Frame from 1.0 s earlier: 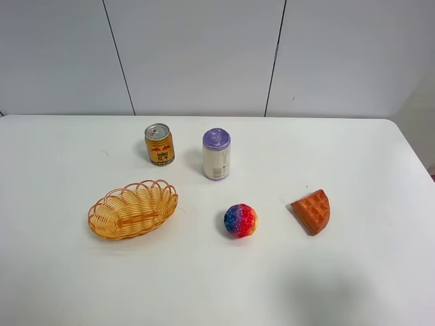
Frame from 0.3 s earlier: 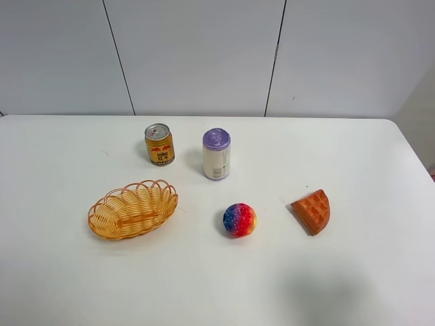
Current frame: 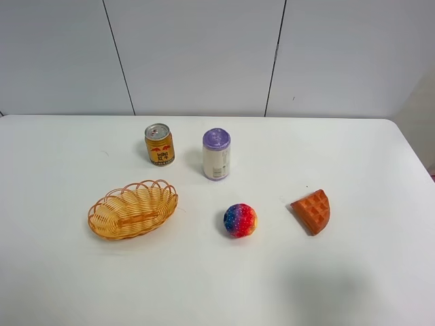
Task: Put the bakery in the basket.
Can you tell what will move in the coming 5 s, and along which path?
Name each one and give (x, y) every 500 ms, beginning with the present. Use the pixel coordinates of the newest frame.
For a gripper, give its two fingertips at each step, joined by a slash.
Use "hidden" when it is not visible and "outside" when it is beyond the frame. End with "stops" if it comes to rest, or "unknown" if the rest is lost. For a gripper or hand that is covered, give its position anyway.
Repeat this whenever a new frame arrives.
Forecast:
brown waffle wedge: (313, 212) (313, 212) (313, 212) (313, 212) (313, 212) (305, 189) (257, 131) (173, 125) (136, 175) (134, 189) (136, 202)
black robot gripper: outside (396, 193)/(397, 181) (325, 199)/(331, 177) (301, 221)/(302, 198) (299, 218)/(300, 197) (294, 199)/(295, 176) (245, 144)/(247, 119) (167, 145)/(167, 121) (136, 195)/(139, 176) (130, 206)/(134, 186) (127, 215)/(130, 194)

